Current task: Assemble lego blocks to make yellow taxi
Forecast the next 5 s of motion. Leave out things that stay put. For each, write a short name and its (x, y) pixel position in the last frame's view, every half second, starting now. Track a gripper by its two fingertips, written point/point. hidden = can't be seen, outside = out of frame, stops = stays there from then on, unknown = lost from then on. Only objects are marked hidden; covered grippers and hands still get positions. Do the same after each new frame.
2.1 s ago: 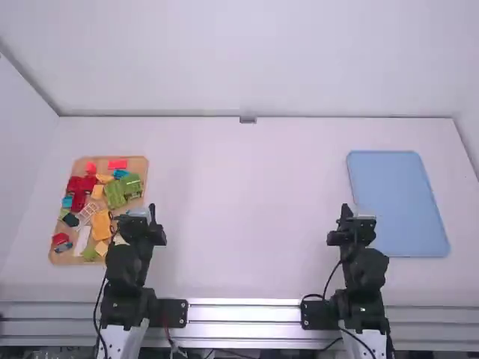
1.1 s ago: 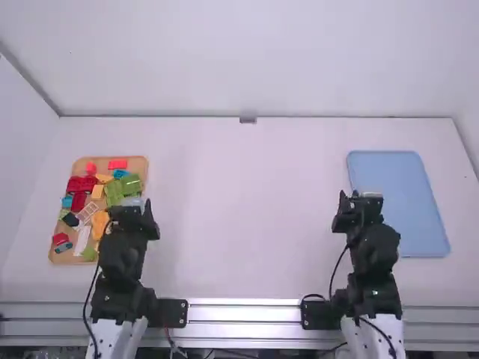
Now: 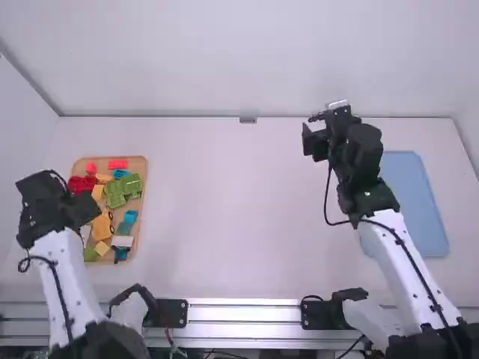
yellow wheeled car base: (102, 224) (102, 224) (102, 224) (102, 224) (102, 224) (119, 196) (136, 168) (231, 191) (244, 210) stops
robot's left gripper: (56, 224)/(88, 206) (70, 236)/(98, 222) (87, 234)/(110, 224) (92, 235)/(116, 226) (94, 234)/(117, 225) (98, 234)/(115, 227) (129, 186)/(146, 188) (217, 187)/(222, 203) (236, 203)/(236, 219) (238, 196)/(237, 224) (211, 161)/(224, 188)
robot's right gripper: (305, 124)/(338, 115) (294, 114)/(330, 102) (290, 115)/(326, 102) (290, 115)/(326, 102) (290, 115)/(327, 102) (290, 113)/(327, 100) (290, 116)/(326, 102) stops

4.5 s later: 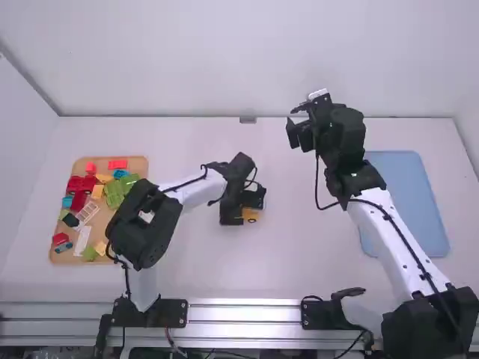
robot's left gripper: (238, 196)/(237, 224) (211, 161)/(224, 188) (113, 180)/(147, 173) (73, 205)/(105, 182) (34, 238)/(59, 200) (67, 236)/(86, 215) (91, 246)/(107, 227) (100, 256)/(113, 240) (96, 255)/(109, 239) (99, 256)/(110, 242) (100, 252)/(108, 242)

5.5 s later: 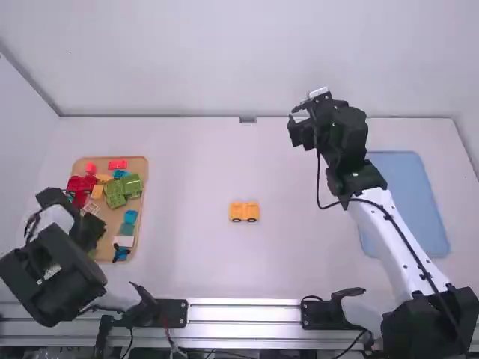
small yellow block: hidden hidden hidden (203, 200) (207, 203) (209, 210) (209, 215) (209, 217) stops
robot's left gripper: (95, 244)/(101, 237) (105, 213)/(112, 206) (172, 200)/(180, 196) (197, 194)/(204, 189) (204, 200)/(208, 192) (207, 213)/(208, 205) (207, 221)/(209, 202) (205, 225)/(209, 198) (163, 179)/(183, 152) (132, 137)/(166, 135) (169, 154)/(187, 176)

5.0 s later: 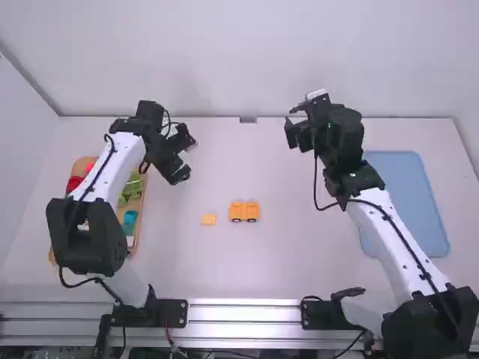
small yellow block: (209, 219) (209, 219) (209, 219) (209, 219) (209, 219) (209, 218) (212, 214) (218, 207) (225, 202) (232, 201) (234, 202)
robot's left gripper: (169, 154)/(187, 176) (204, 178)/(204, 207) (211, 194)/(210, 224) (211, 204)/(210, 231) (212, 210)/(212, 229) (208, 212)/(209, 228) (211, 215)/(211, 224) (214, 209)/(214, 217) (228, 198)/(228, 207) (232, 198)/(232, 206) (237, 198)/(237, 206)
robot's right gripper: (288, 118)/(324, 104) (288, 119)/(323, 104) (287, 119)/(323, 105) (283, 120)/(318, 105) (283, 120)/(318, 105) (283, 120)/(318, 105) (283, 120)/(318, 105) (272, 152)/(297, 128) (259, 203)/(263, 174) (256, 215)/(255, 187) (249, 224)/(248, 195)

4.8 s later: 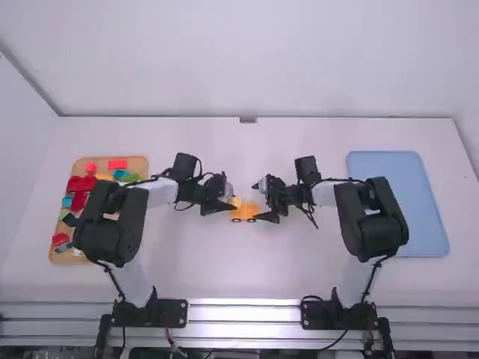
small yellow block: (234, 202) (234, 202) (235, 204) (235, 207) (235, 208) (234, 209) (235, 211) (237, 213) stops
robot's left gripper: (236, 199)/(236, 207) (236, 198)/(236, 207) (235, 200)/(236, 208) (236, 206)/(236, 214) (236, 206)/(237, 214) (236, 207)/(237, 215) (236, 209)/(237, 218) stops
robot's right gripper: (254, 216)/(253, 188) (248, 222)/(250, 194) (246, 226)/(250, 199) (245, 226)/(247, 199) (245, 224)/(246, 200) (245, 220)/(246, 205) (246, 225)/(245, 209) stops

